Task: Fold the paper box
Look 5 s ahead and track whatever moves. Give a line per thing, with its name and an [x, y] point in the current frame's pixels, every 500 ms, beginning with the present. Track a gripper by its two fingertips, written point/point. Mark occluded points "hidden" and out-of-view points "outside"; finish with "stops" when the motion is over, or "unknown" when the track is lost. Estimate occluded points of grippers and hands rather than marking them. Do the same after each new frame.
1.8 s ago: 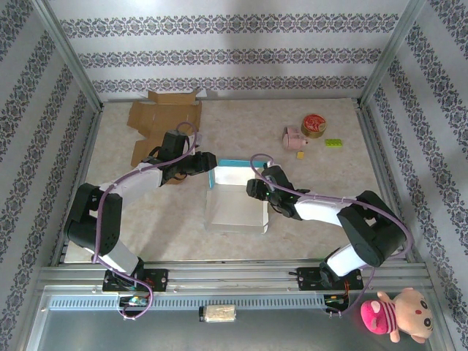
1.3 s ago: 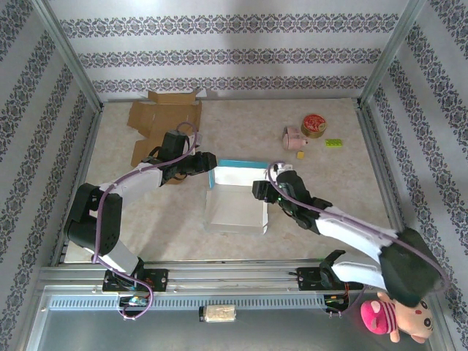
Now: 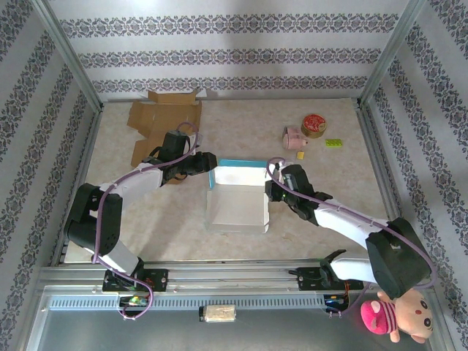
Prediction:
blue and white paper box: [237, 197] [239, 195] [241, 195] [242, 195] [242, 194] [239, 190] [235, 187] [233, 183] [233, 179] [232, 179] [228, 179]
robot's left gripper: [210, 165]/[217, 163] [210, 165]/[217, 163] [205, 167]/[218, 164] [191, 162]/[207, 160] [207, 173]/[222, 175] [221, 189]/[233, 192] [239, 197]/[241, 198] [257, 199]/[257, 199] [256, 200]/[256, 200] [256, 199]/[256, 199] [250, 200]/[252, 200]
robot's right gripper: [268, 184]/[272, 184] [261, 184]/[265, 184] [261, 179]/[262, 178] [260, 182]/[271, 180] [270, 176]/[283, 175] [268, 177]/[269, 176] [271, 172]/[271, 172] [271, 172]/[271, 172] [268, 175]/[269, 175] [262, 177]/[262, 177] [258, 180]/[259, 180]

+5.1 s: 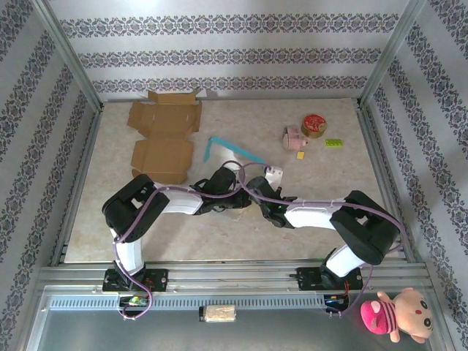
blue and white paper box: [227, 178] [235, 154] [240, 166] [243, 169] [246, 170] [248, 170] [245, 170] [241, 171] [239, 172] [239, 175] [240, 178]
robot's left gripper: [247, 200]/[250, 200] [237, 185]/[243, 184] [222, 168]/[223, 168] [254, 193]/[254, 193] [261, 194]/[261, 194] [262, 193]/[262, 193] [262, 192]/[262, 192] [250, 184]/[253, 184] [222, 145]/[230, 144] [220, 127]/[231, 125] [222, 144]/[231, 140]
robot's right gripper: [259, 183]/[260, 184] [262, 189]/[262, 189] [277, 179]/[277, 179] [278, 177]/[278, 177] [276, 173]/[277, 173] [272, 176]/[274, 177] stops

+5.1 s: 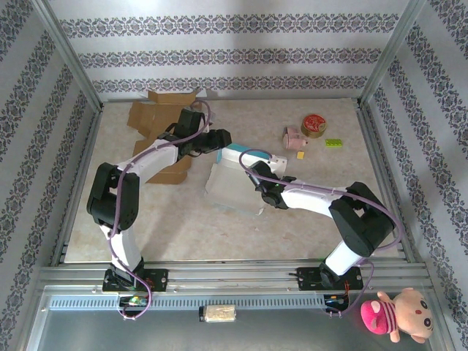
blue and white paper box: [240, 179] [242, 181] [257, 181] [257, 181] [257, 181] [254, 183] [251, 185] [248, 187] [246, 190] stops
robot's left gripper: [222, 144]/[231, 141] [220, 149]/[229, 146] [223, 153]/[232, 149] [223, 152]/[232, 149] [223, 153]/[232, 150] [223, 152]/[232, 149] [223, 151]/[232, 148] [224, 151]/[233, 149] [218, 152]/[230, 149] [215, 158]/[227, 155] [216, 160]/[227, 156]
robot's right gripper: [272, 179]/[273, 179] [265, 174]/[268, 175] [254, 176]/[266, 178] [291, 152]/[308, 151] [300, 149]/[313, 143] [287, 159]/[295, 149] [280, 167]/[286, 156] [277, 174]/[282, 160] [280, 174]/[287, 162] [277, 174]/[283, 162] [270, 178]/[276, 167]

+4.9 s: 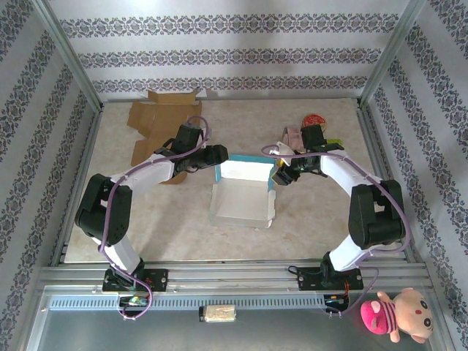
blue and white paper box: [244, 191] [246, 190] [244, 191] [242, 192] [241, 192] [241, 192] [273, 181] [267, 187] [260, 193] stops
robot's left gripper: [216, 160]/[227, 156] [217, 160]/[227, 156] [214, 160]/[225, 157] [215, 160]/[226, 156] [215, 160]/[226, 156] [209, 153]/[221, 150] [174, 144]/[187, 141] [176, 156]/[190, 153] [175, 156]/[189, 153] [196, 147]/[208, 153] [232, 178]/[237, 197]
robot's right gripper: [272, 177]/[278, 166] [266, 173]/[273, 165] [268, 164]/[270, 163] [258, 170]/[263, 169] [258, 170]/[260, 169] [260, 166]/[261, 166] [264, 145]/[264, 144] [249, 182]/[248, 181] [241, 179]/[236, 168] [246, 184]/[258, 178] [261, 226]/[276, 233]

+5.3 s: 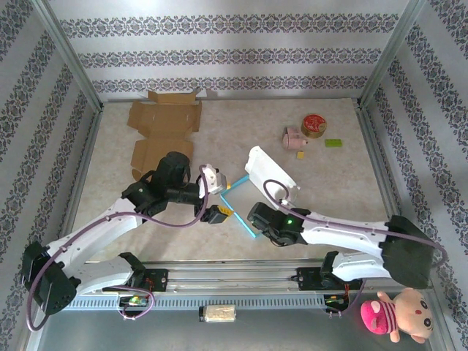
blue and white paper box: [260, 193] [247, 185] [235, 177] [227, 173] [227, 173] [228, 173] [229, 168] [228, 171] [228, 168] [229, 159] [230, 161]
robot's left gripper: [230, 189]/[233, 212] [217, 171]/[230, 192] [182, 154]/[206, 164] [184, 136]/[207, 145] [189, 149]/[207, 157] [195, 154]/[202, 157] [198, 157]/[199, 157] [196, 158]/[197, 158] [200, 148]/[200, 148] [201, 146]/[202, 146] [203, 145]/[204, 145]
robot's right gripper: [260, 222]/[274, 231] [263, 210]/[265, 210] [251, 192]/[261, 191] [260, 148]/[280, 146] [251, 154]/[261, 152] [254, 152]/[257, 151] [254, 150]/[255, 150] [250, 158]/[252, 158] [254, 147]/[254, 147] stops

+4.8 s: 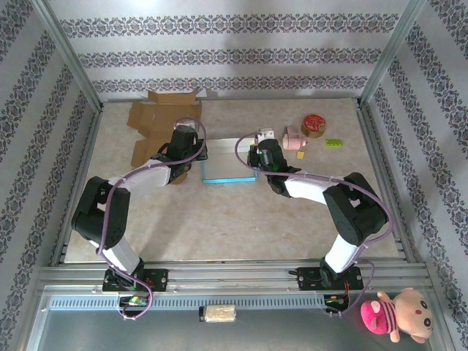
blue and white paper box: [229, 161] [232, 162] [234, 163] [236, 164] stops
robot's left gripper: [203, 146]/[203, 146] [203, 145]/[204, 145] [203, 149]/[205, 149] [209, 160]/[216, 158] [206, 162]/[218, 160] [196, 135]/[208, 128] [209, 153]/[215, 147] [209, 168]/[214, 163] [200, 148]/[211, 142] [206, 173]/[213, 170] [204, 163]/[216, 158]
robot's right gripper: [254, 147]/[254, 147] [253, 140]/[253, 140] [253, 150]/[254, 150] [250, 168]/[260, 168] [254, 169]/[270, 168] [267, 116]/[281, 118] [254, 149]/[263, 150] [254, 167]/[263, 169] [256, 150]/[269, 152] [255, 171]/[265, 172] [256, 157]/[269, 158]

